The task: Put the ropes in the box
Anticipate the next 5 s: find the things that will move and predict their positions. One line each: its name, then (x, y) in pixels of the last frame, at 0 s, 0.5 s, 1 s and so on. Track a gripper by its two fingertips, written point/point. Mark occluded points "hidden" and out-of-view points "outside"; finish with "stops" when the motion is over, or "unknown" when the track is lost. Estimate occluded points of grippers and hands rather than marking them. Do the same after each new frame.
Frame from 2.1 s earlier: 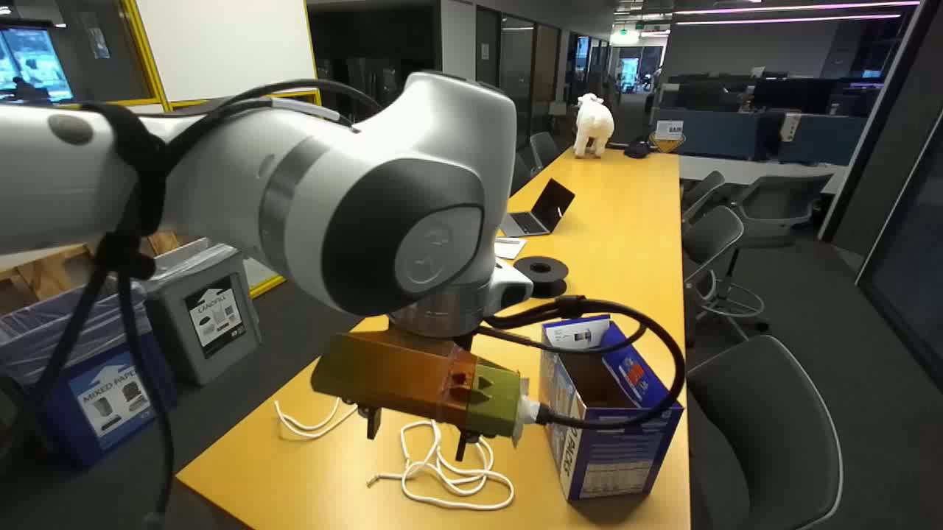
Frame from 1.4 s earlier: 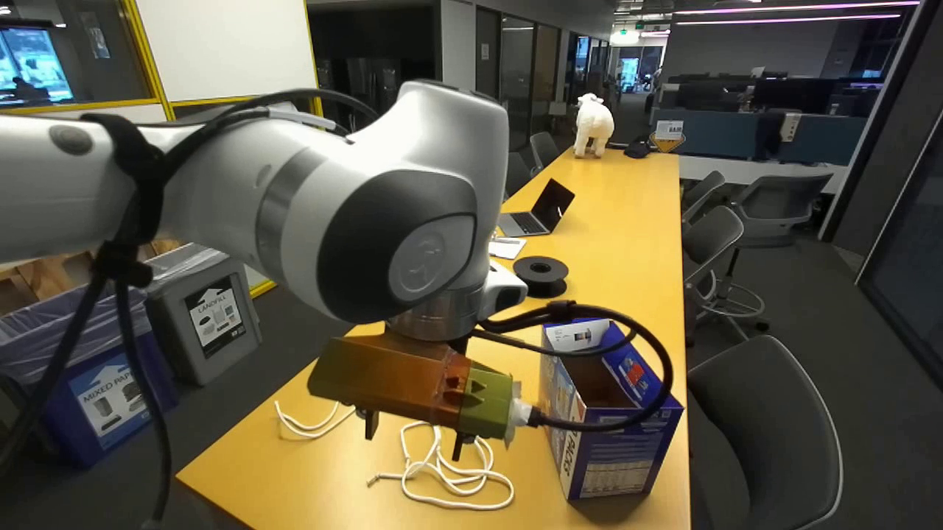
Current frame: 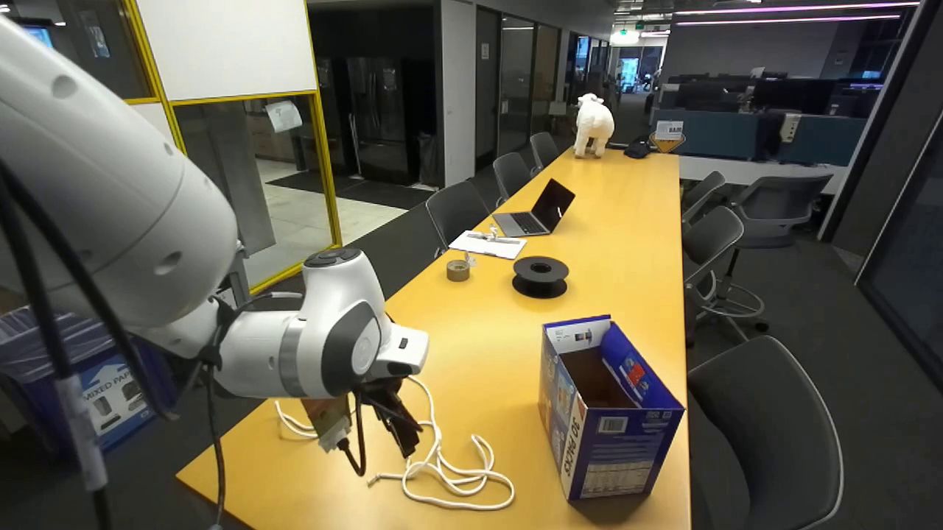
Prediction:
gripper: (409, 451)/(385, 418) (427, 517)/(419, 473) (374, 523)/(385, 480) (390, 482)/(398, 441) (421, 482)/(419, 440) (449, 493)/(442, 451) (461, 499)/(452, 457) (461, 507)/(453, 464) stops

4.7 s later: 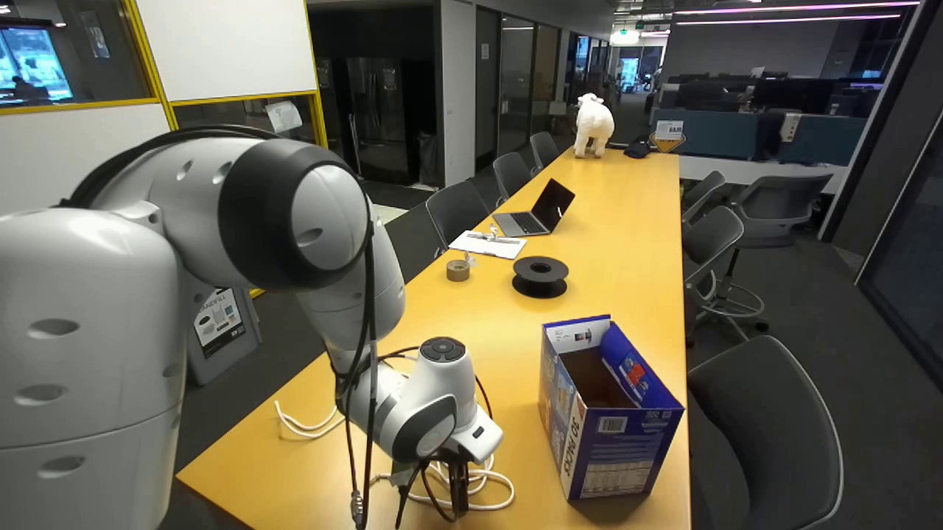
white rope: (446, 470) (446, 470) (449, 469) (452, 467) (458, 451) (479, 406) (522, 340) (557, 299) (587, 270) (590, 296) (584, 343)
white rope: (358, 409) (358, 409) (358, 409) (358, 409) (360, 407) (368, 398) (395, 393) (406, 396) (410, 402) stops
gripper: (462, 507)/(459, 463) (462, 505)/(460, 462) (464, 500)/(463, 472) (465, 483)/(465, 477) (473, 458)/(473, 450) (493, 367)/(492, 361) (536, 276)/(535, 269) (587, 195)/(586, 189) (620, 172)/(618, 166) (603, 210)/(601, 207) (605, 310)/(603, 305)

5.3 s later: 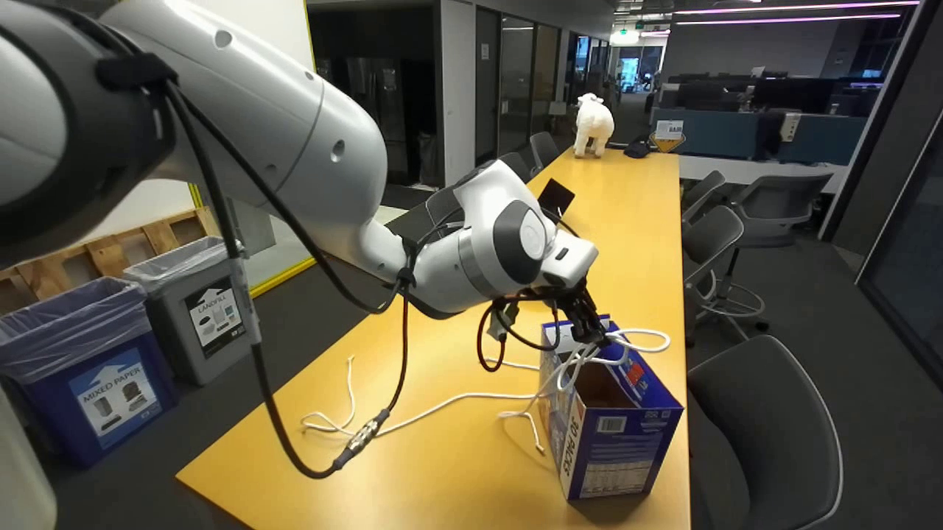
white rope: (579, 374) (573, 381) (568, 387) (565, 392) (554, 400) (547, 405) stops
gripper: (606, 343)/(605, 338) (599, 353)/(599, 347) (588, 352)/(588, 347) (591, 363)/(595, 350) (588, 362)/(597, 326) (572, 326)/(576, 283) (507, 332)/(507, 292) (454, 387)/(452, 348) (394, 421)/(387, 387) (341, 449)/(332, 418) (374, 438)/(366, 408)

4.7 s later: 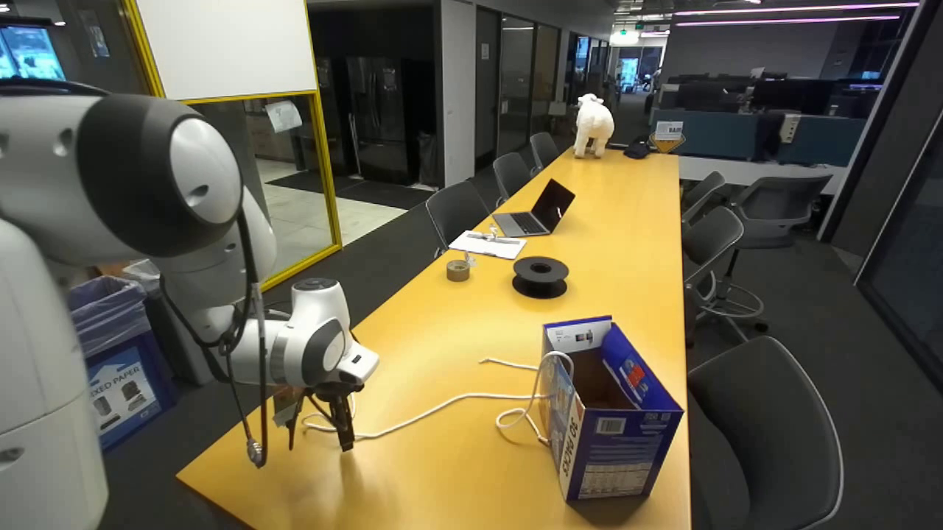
white rope: (411, 403) (411, 403) (411, 403) (411, 403) (411, 402) (411, 401) (428, 385) (446, 349) (491, 287) (555, 226) (593, 170)
gripper: (349, 446)/(340, 415) (382, 440)/(374, 411) (390, 437)/(383, 409) (393, 434)/(386, 406) (394, 429)/(390, 413) (394, 421)/(394, 420) (411, 387)/(410, 386) (449, 295)/(448, 293) (503, 188)/(502, 186) (566, 95)/(565, 93) (623, 17)/(623, 15)

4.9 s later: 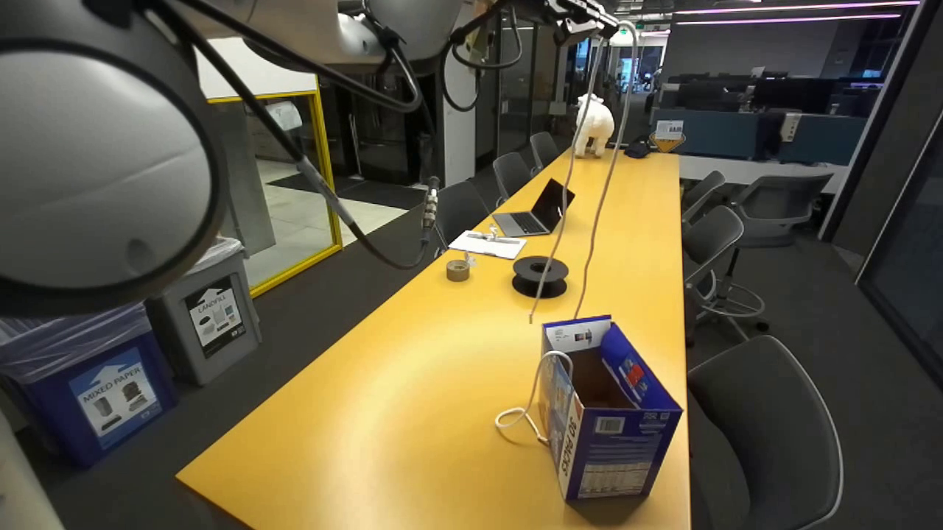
white rope: (586, 174) (633, 146) (622, 150) (607, 157) (617, 190) (616, 223) (612, 256) (609, 289) (596, 319) (583, 348) (583, 360)
gripper: (616, 28)/(616, 26) outside outside (635, 2)/outside (634, 19)/(634, 18) (641, 55)/(640, 53) (636, 80)/(636, 78) (626, 179)/(626, 177) (626, 259)/(625, 257) (590, 288)/(589, 287) (582, 311)/(582, 309)

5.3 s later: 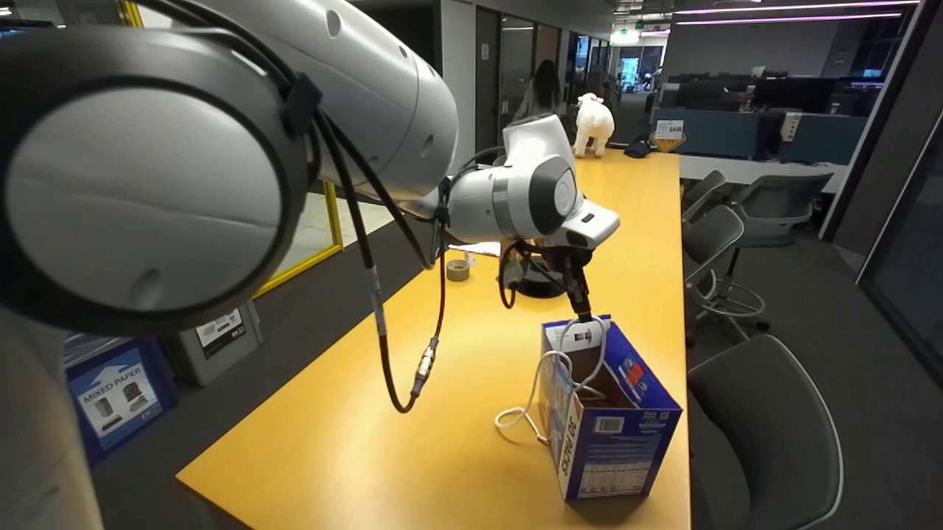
white rope: (584, 367) (593, 398) (594, 415) stops
gripper: (588, 321)/(588, 319) (606, 337)/(605, 331) (608, 345)/(600, 320) (564, 348)/(549, 314) (475, 409)/(458, 374) (409, 449)/(391, 417) (447, 429)/(428, 401) (483, 427)/(467, 400) (507, 424)/(493, 396) (515, 429)/(502, 400) (516, 429)/(505, 400)

